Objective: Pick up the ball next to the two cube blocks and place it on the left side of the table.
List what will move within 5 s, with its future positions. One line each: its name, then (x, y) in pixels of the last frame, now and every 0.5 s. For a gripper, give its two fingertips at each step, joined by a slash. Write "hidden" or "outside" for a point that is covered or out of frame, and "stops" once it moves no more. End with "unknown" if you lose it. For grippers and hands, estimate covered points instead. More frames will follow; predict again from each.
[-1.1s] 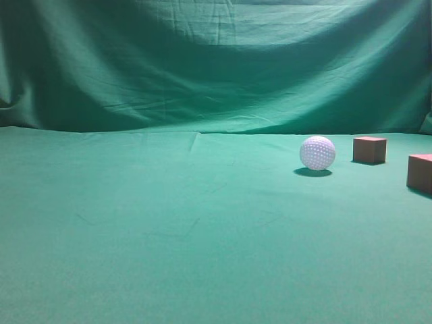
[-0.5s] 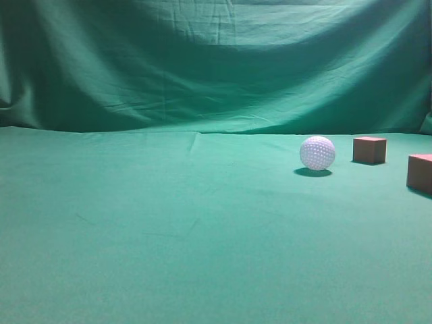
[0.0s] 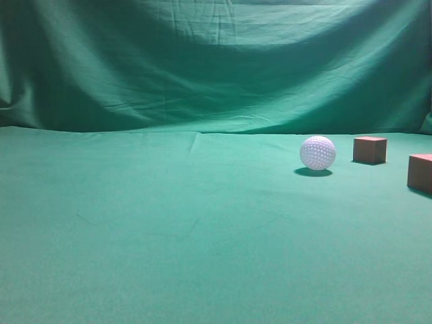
white golf ball: (317, 153) (317, 153) (317, 153) (317, 153) (317, 153) (312, 145) (206, 85) (71, 93) (23, 146) stops
robot's right gripper: outside outside outside (349, 54)/(349, 54) (286, 134)/(323, 134) (285, 167)/(313, 165) (205, 67)/(224, 72) outside/(21, 100) outside/(25, 149) outside outside

